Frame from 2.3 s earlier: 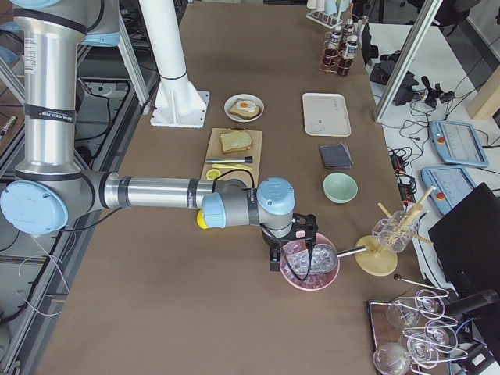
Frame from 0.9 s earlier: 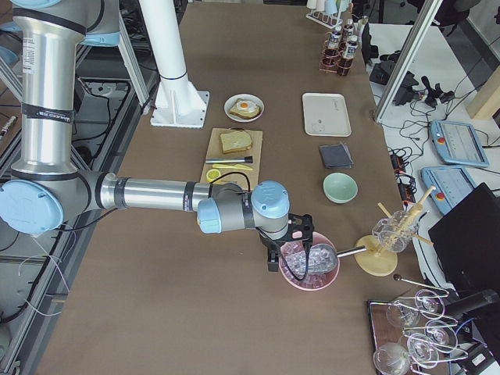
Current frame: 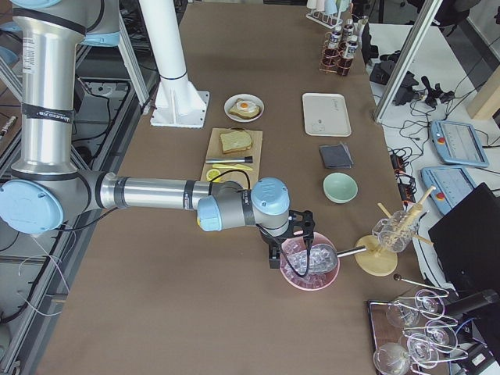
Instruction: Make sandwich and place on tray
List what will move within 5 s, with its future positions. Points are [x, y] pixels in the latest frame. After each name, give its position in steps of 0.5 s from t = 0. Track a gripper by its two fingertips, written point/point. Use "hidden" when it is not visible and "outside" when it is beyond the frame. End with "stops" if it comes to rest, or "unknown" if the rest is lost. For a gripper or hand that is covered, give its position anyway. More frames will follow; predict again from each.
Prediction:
robot's left gripper: outside outside outside outside outside outside outside [268, 12]/[267, 11] [267, 20]/[266, 17] [267, 24]/[267, 20] [267, 32]/[267, 27]
robot's right gripper: [277, 234]/[276, 262] [277, 231]/[277, 258] [277, 230]/[277, 257] [277, 228]/[277, 255] [277, 226]/[277, 253] [280, 220]/[281, 247] [280, 201]/[284, 226] [276, 181]/[279, 206] [271, 165]/[276, 190] [273, 151]/[279, 175] [277, 138]/[284, 162]

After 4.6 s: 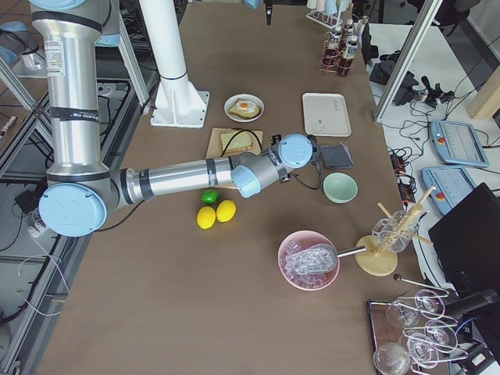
robot's left gripper: [267, 25]/[267, 21] [267, 33]/[267, 29] [267, 40]/[268, 35] [266, 43]/[267, 38] stops
robot's right gripper: [273, 148]/[279, 172] [279, 135]/[286, 159] [287, 119]/[292, 143] [281, 106]/[282, 128] [265, 116]/[263, 136] [253, 127]/[251, 145] [244, 133]/[242, 149] [241, 137]/[240, 151] [240, 140]/[239, 152] [240, 145]/[240, 147] [241, 135]/[241, 137]

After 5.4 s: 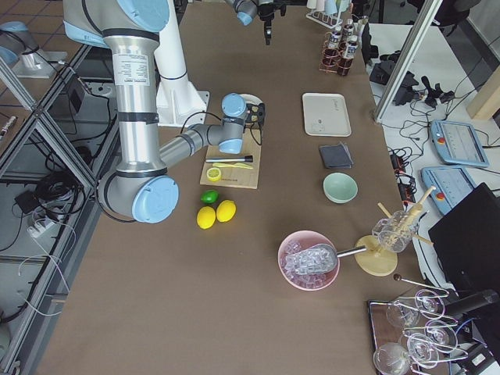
robot's left gripper: [266, 45]/[267, 40] [266, 46]/[267, 41] [266, 48]/[267, 43] [265, 51]/[266, 47] [265, 52]/[266, 47] [265, 52]/[266, 48] [265, 53]/[266, 48] [262, 62]/[262, 57] [255, 73]/[255, 70] [250, 85]/[250, 85] [251, 88]/[252, 88]
robot's right gripper: [244, 121]/[244, 122] [246, 101]/[245, 102] [243, 101]/[243, 102] [243, 104]/[242, 105] [244, 108]/[244, 109] [244, 107]/[243, 110] [251, 96]/[246, 110] [266, 91]/[259, 108] [274, 94]/[267, 113] [276, 100]/[269, 119] [276, 103]/[270, 121]

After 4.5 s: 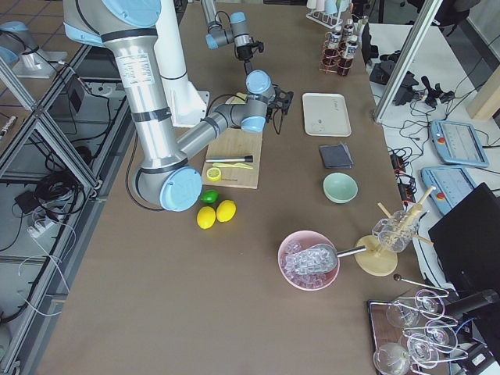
plain bread slice: [245, 104] [245, 104] [245, 104] [245, 104] [245, 104] [245, 104] [245, 102] [249, 98] [252, 94] [268, 92] [289, 91]
round white plate: [244, 108] [244, 108] [244, 108] [244, 108] [244, 108] [244, 108] [244, 107] [247, 103] [251, 99] [266, 97] [287, 96]
bread slice with fried egg: hidden hidden hidden hidden hidden hidden hidden hidden [252, 98] [267, 98] [289, 97]
robot's left gripper: [250, 85]/[250, 84] [251, 88]/[251, 88] [252, 89]/[252, 89] [248, 93]/[248, 94] [248, 94]/[248, 95] [245, 96]/[245, 97] [244, 97]/[244, 97] [245, 96]/[245, 96] [249, 90]/[249, 90] [265, 83]/[265, 84] [281, 81]/[281, 81]
robot's right gripper: [276, 100]/[269, 118] [276, 103]/[270, 121] [276, 102]/[269, 121] [276, 102]/[270, 121] [276, 102]/[270, 121] [276, 104]/[270, 122] [276, 105]/[269, 124] [275, 105]/[269, 124] [275, 105]/[269, 124] [275, 106]/[269, 125] [277, 111]/[271, 130]

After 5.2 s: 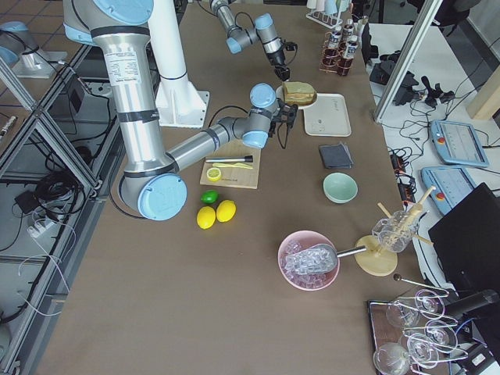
plain bread slice: [298, 90] [311, 94] [324, 99] [325, 101] [325, 103] stops
round white plate: [296, 96] [309, 100] [322, 104] [324, 106] [324, 108] stops
bread slice with fried egg: [298, 97] [311, 101] [324, 106] [326, 108] [325, 110] stops
robot's left gripper: [286, 87]/[287, 87] [302, 95]/[303, 95] [310, 96]/[311, 96] [310, 98]/[311, 98] [309, 98]/[312, 98] [311, 95]/[316, 96] [312, 91]/[317, 92] [297, 70]/[306, 73] [288, 45]/[295, 51] [294, 16]/[297, 27] outside
robot's right gripper: [278, 113]/[272, 132] [279, 114]/[273, 134] [280, 116]/[274, 135] [280, 117]/[274, 136] [280, 116]/[274, 136] [280, 116]/[275, 136] [281, 116]/[275, 135] [285, 116]/[279, 136] [291, 133]/[287, 154] [297, 174]/[299, 194] [298, 214]/[304, 238]

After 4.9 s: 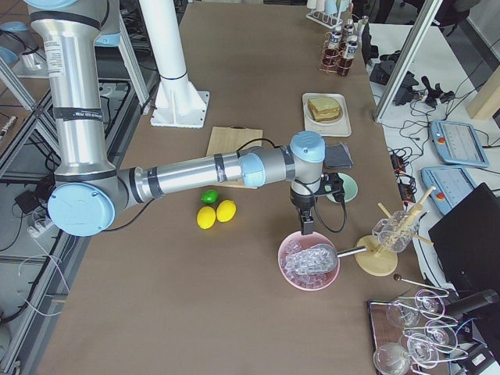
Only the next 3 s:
robot's right gripper: [298, 209]/[304, 232] [290, 238]/[296, 266] [280, 249]/[285, 278] [284, 245]/[288, 274] stops

